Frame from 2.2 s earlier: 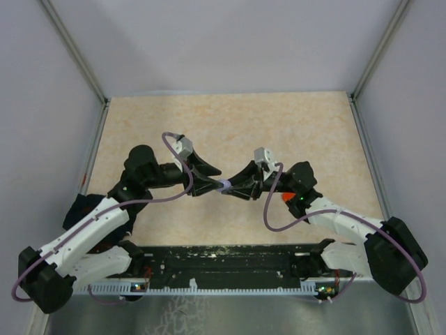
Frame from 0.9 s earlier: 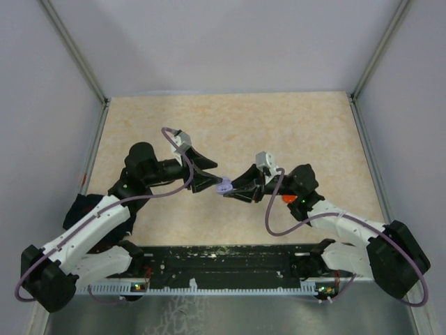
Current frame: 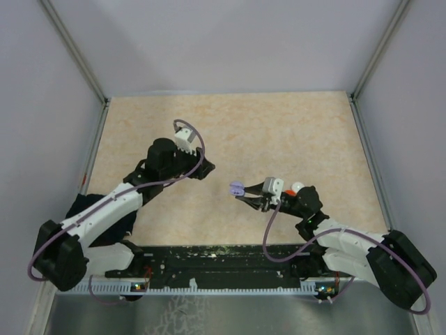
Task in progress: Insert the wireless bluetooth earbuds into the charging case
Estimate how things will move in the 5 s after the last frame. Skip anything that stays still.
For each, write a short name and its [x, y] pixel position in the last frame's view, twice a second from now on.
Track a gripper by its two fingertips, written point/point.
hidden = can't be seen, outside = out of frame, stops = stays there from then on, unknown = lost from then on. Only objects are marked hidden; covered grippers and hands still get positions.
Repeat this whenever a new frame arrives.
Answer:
robot's left gripper: [202, 161]/[214, 166] [199, 160]/[209, 160] [189, 166]/[201, 164] [195, 155]/[206, 154] [198, 161]/[207, 160] [194, 169]/[203, 168] [190, 159]/[200, 159] [189, 163]/[196, 164] [189, 166]/[194, 166] [190, 165]/[193, 165] [192, 161]/[194, 161]

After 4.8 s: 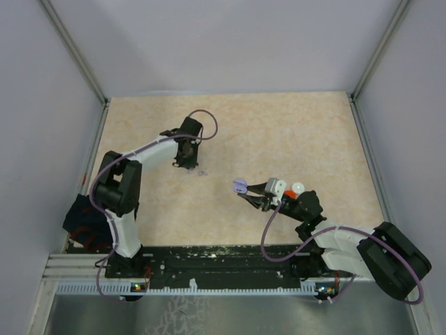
purple charging case: [240, 186] [242, 182] [247, 178] [252, 175] stops
robot's left gripper: [189, 167]/[192, 167] [204, 158]/[206, 158] [224, 160]/[226, 161] [240, 162]/[242, 163] [254, 169]/[256, 170] [255, 170]/[258, 171] [255, 171]/[258, 173] [254, 172]/[257, 174] [252, 173]/[261, 178] [234, 169]/[248, 176] [202, 163]/[218, 165]
robot's right gripper: [238, 191]/[241, 186] [240, 187]/[243, 182] [245, 183]/[248, 179] [249, 180]/[252, 176] stops

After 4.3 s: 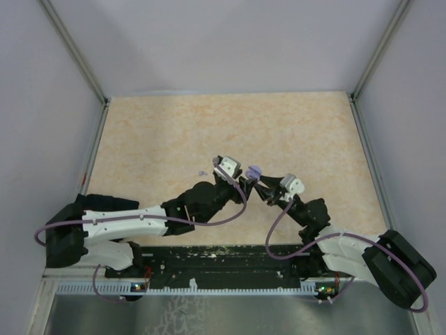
robot's left gripper: [244, 171]/[257, 179] [211, 164]/[227, 167] [196, 166]/[211, 166] [205, 164]/[218, 165] [207, 172]/[219, 173] [207, 172]/[218, 173] [206, 162]/[218, 166] [202, 169]/[215, 174] [200, 172]/[211, 176] [198, 174]/[207, 177] [199, 173]/[204, 174]

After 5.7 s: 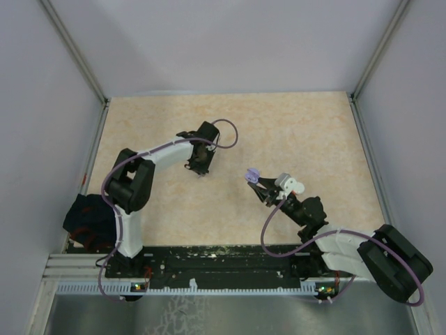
robot's left gripper: [201, 174]/[203, 175] [202, 172]/[204, 173] [222, 166]/[224, 166] [236, 163]/[238, 163] [246, 165]/[248, 165] [251, 168]/[253, 169] [252, 169]/[254, 169] [252, 170]/[254, 171] [253, 172]/[255, 173] [247, 170]/[258, 174] [241, 162]/[256, 170]

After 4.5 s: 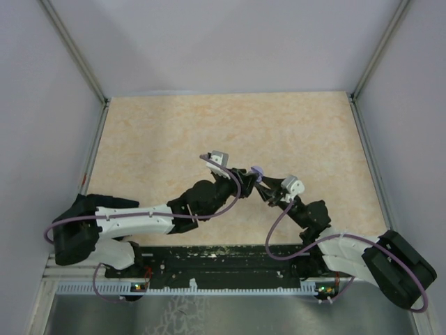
purple charging case: [256, 174] [253, 178] [249, 183] [247, 186] [245, 190] [241, 184] [250, 181] [272, 181] [285, 183] stops
robot's left gripper: [247, 170]/[258, 173] [241, 162]/[256, 170] [244, 172]/[254, 182] [247, 182]/[253, 191] [246, 180]/[250, 189] [212, 162]/[225, 170] [170, 162]/[193, 169] [148, 164]/[172, 166] [146, 164]/[170, 165] [141, 165]/[164, 166] [126, 170]/[149, 171]
robot's right gripper: [252, 178]/[256, 174] [251, 180]/[254, 176] [245, 187]/[248, 183] [243, 191]/[245, 186] [241, 192]/[243, 187] [237, 188]/[239, 184] [253, 188]/[256, 187] [279, 183]/[282, 184] [280, 183]/[286, 185] [283, 175]/[302, 180] [314, 161]/[338, 165]

